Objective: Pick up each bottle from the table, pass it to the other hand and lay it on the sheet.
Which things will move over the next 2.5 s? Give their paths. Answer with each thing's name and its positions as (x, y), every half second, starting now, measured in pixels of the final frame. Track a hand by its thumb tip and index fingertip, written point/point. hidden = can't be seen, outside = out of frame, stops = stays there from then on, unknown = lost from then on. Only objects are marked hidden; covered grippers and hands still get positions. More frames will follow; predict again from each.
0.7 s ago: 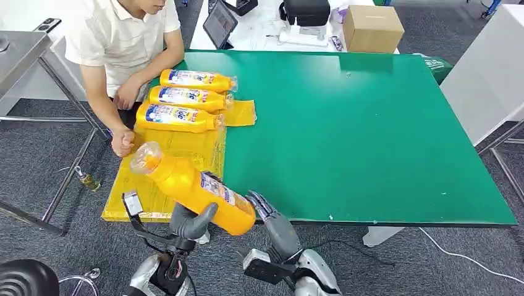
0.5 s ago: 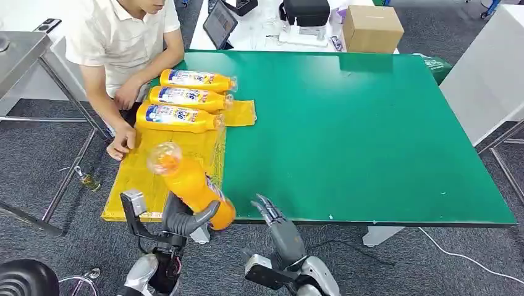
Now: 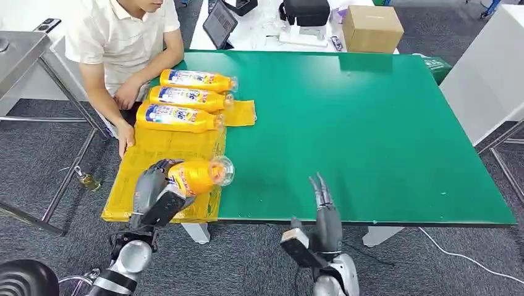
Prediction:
orange detergent bottle: (191, 177) (179, 163) (182, 166) (185, 168) stops
left robot hand: (192, 200)/(181, 162) (183, 182)/(181, 147) (188, 184)/(187, 147) (195, 184)/(196, 146) (205, 178)/(211, 144) (213, 174)/(223, 142)
right robot hand: (295, 219)/(310, 177) (316, 203)/(336, 164) (314, 204)/(333, 166) (313, 206)/(332, 169) (314, 207)/(333, 171) (315, 208)/(334, 173)

